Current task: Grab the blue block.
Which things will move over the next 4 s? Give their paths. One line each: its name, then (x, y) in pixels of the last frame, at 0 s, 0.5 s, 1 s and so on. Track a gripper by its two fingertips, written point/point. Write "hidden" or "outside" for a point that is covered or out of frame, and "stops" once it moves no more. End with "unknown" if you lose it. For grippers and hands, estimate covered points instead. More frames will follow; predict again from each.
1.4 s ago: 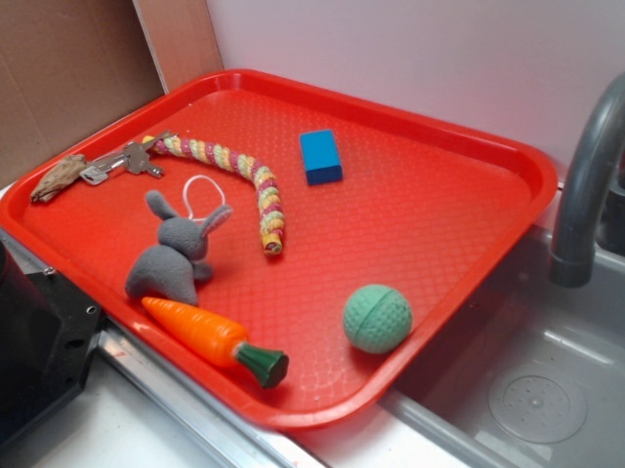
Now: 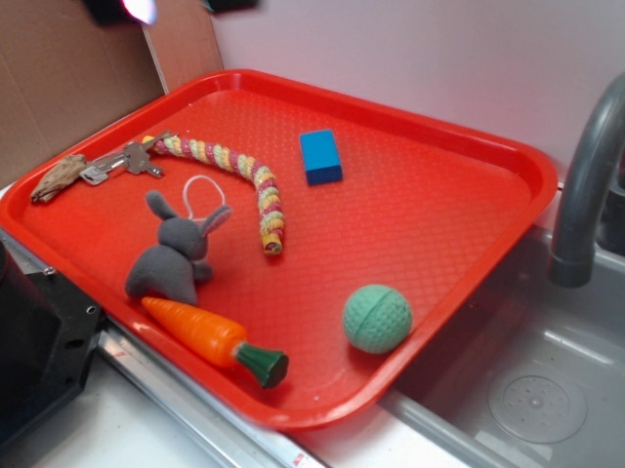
blue block: (320, 157) (320, 157) (320, 157) (322, 157) (329, 156) (303, 109) (253, 1) hidden hidden
robot's right gripper: (145, 40)/(231, 28) (268, 102)/(341, 80) (286, 136)/(358, 127) (293, 164)/(363, 160) (307, 167)/(357, 164) (297, 109)/(348, 110) outside outside outside

